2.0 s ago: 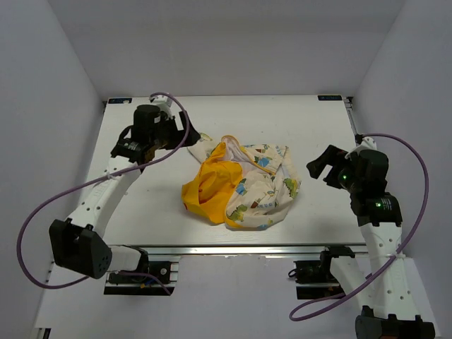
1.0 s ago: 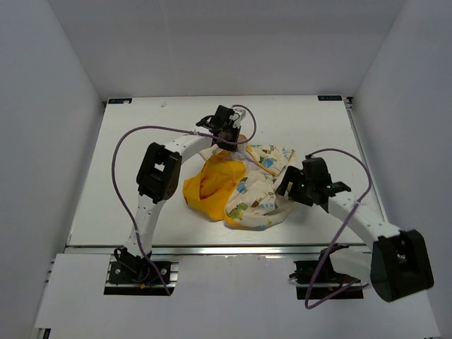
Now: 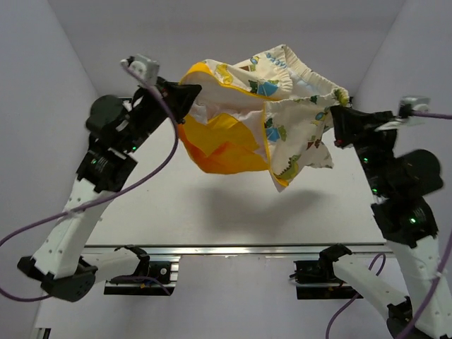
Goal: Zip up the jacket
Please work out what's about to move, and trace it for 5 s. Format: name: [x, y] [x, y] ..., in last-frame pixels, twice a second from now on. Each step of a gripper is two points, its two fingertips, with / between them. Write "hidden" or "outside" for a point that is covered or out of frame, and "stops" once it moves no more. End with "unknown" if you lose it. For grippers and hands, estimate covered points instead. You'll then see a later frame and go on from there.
yellow and cream patterned hooded jacket: [260, 114] [226, 180] [220, 200] [220, 200] [220, 198] [220, 194] [222, 189] [222, 189] [222, 189] [221, 189] [219, 179]
robot's left gripper: [198, 83]/[198, 83] [186, 116]/[186, 116] [160, 160]/[182, 153] [180, 206]/[199, 197] [178, 208]/[197, 198] [167, 199]/[187, 190] [174, 173]/[195, 169] [190, 184]/[210, 183] [198, 232]/[217, 233] [181, 177]/[202, 171] [197, 154]/[217, 153]
robot's right gripper: [333, 103]/[333, 103] [295, 148]/[298, 148] [282, 168]/[303, 173] [228, 168]/[249, 167] [241, 174]/[243, 174] [299, 166]/[299, 167] [287, 147]/[297, 150] [278, 163]/[299, 167] [259, 172]/[278, 173] [258, 188]/[278, 189] [239, 219]/[258, 215]

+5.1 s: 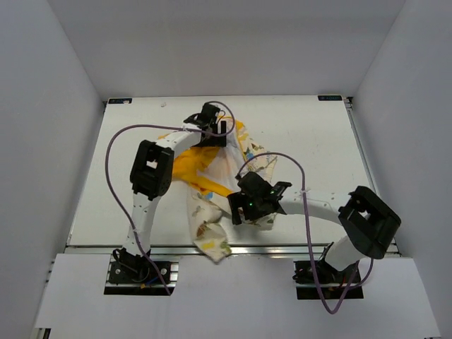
yellow and cream patterned hooded jacket: [218, 178] [214, 172] [214, 172] [215, 170] [221, 167] [231, 170] [229, 171] [227, 171] [225, 173] [223, 174] [219, 175]
robot's left gripper: [203, 147]/[222, 147] [219, 133]/[237, 134] [198, 141]/[219, 139] [207, 184]/[226, 180] [209, 171]/[228, 168] [208, 170]/[227, 168] [214, 160]/[235, 162] [250, 201]/[266, 209] [266, 206]/[266, 206] [256, 205]/[256, 205] [226, 212]/[229, 213]
robot's right gripper: [233, 223]/[251, 217] [214, 206]/[232, 197] [246, 173]/[266, 172] [258, 168]/[259, 168] [265, 183]/[265, 183] [263, 221]/[273, 218] [276, 155]/[295, 157] [284, 155]/[285, 155] [282, 147]/[282, 147] [263, 141]/[263, 141] [231, 157]/[232, 157]

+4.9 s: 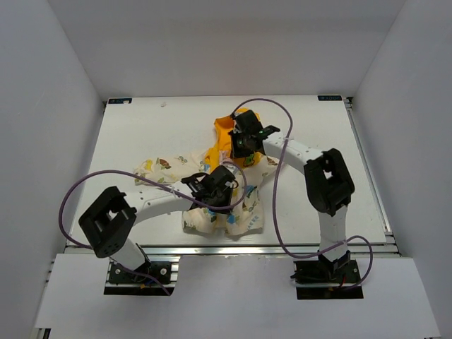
yellow and cream patterned hooded jacket: [219, 175] [220, 176] [220, 176] [219, 168] [218, 158] [218, 150] stops
robot's left gripper: [229, 212]/[230, 212] [207, 206]/[229, 210] [187, 191]/[210, 190] [198, 201]/[219, 201] [211, 176]/[231, 176] [198, 188]/[219, 186] [196, 193]/[217, 191] [200, 195]/[220, 193] [202, 195]/[223, 194] [206, 200]/[223, 201] [210, 204]/[222, 205]
robot's right gripper: [233, 156]/[233, 156] [223, 142]/[241, 137] [241, 211]/[258, 205] [240, 205]/[259, 203] [249, 173]/[268, 170] [241, 188]/[258, 178] [246, 192]/[248, 191] [240, 194]/[244, 192] [241, 193]/[241, 193] [243, 188]/[243, 188] [244, 193]/[244, 193]

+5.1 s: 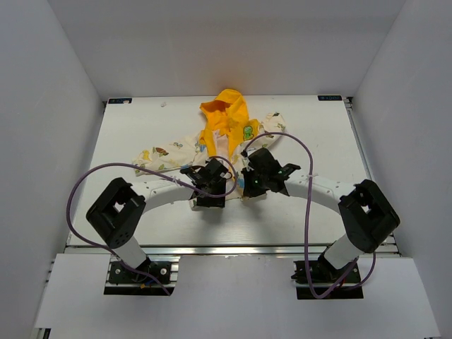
yellow and cream patterned hooded jacket: [216, 150] [217, 151] [218, 152] [219, 155] [220, 157] stops
robot's left gripper: [210, 205]/[223, 206] [215, 205]/[217, 205] [219, 195]/[219, 195] [225, 181]/[225, 181] [227, 178]/[227, 178] [226, 178]/[226, 178] [226, 180]/[226, 180] stops
robot's right gripper: [245, 194]/[245, 194] [246, 196]/[246, 196] [242, 192]/[242, 192] [238, 180]/[238, 180] [236, 176]/[236, 176] [238, 181]/[238, 181] stops

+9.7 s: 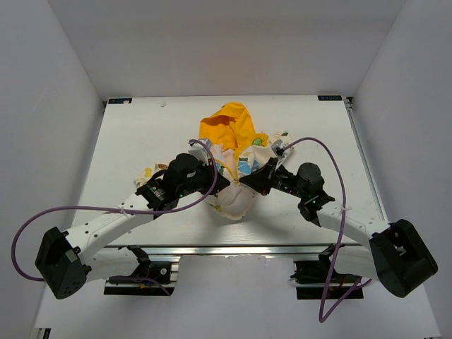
yellow and cream patterned hooded jacket: [223, 161] [223, 161] [224, 163] [226, 165] [231, 169] [234, 172] [234, 173] [235, 174] [235, 174] [235, 176] [230, 180]
robot's left gripper: [229, 182]/[229, 182] [229, 183]/[229, 183] [233, 187]/[233, 187] [232, 190]/[232, 190] [234, 195]/[234, 195] [234, 197]/[234, 197] [234, 197]/[234, 197] [235, 198]/[235, 198] [236, 199]/[236, 199] [237, 199]/[237, 199] [231, 214]/[231, 214]
robot's right gripper: [240, 178]/[240, 178] [240, 177]/[240, 177] [240, 176]/[240, 176] [243, 182]/[243, 182] [246, 190]/[246, 190] [246, 192]/[246, 192] [246, 192]/[246, 192] [247, 190]/[247, 190] [247, 189]/[247, 189] [248, 189]/[248, 189] [251, 200]/[251, 200]

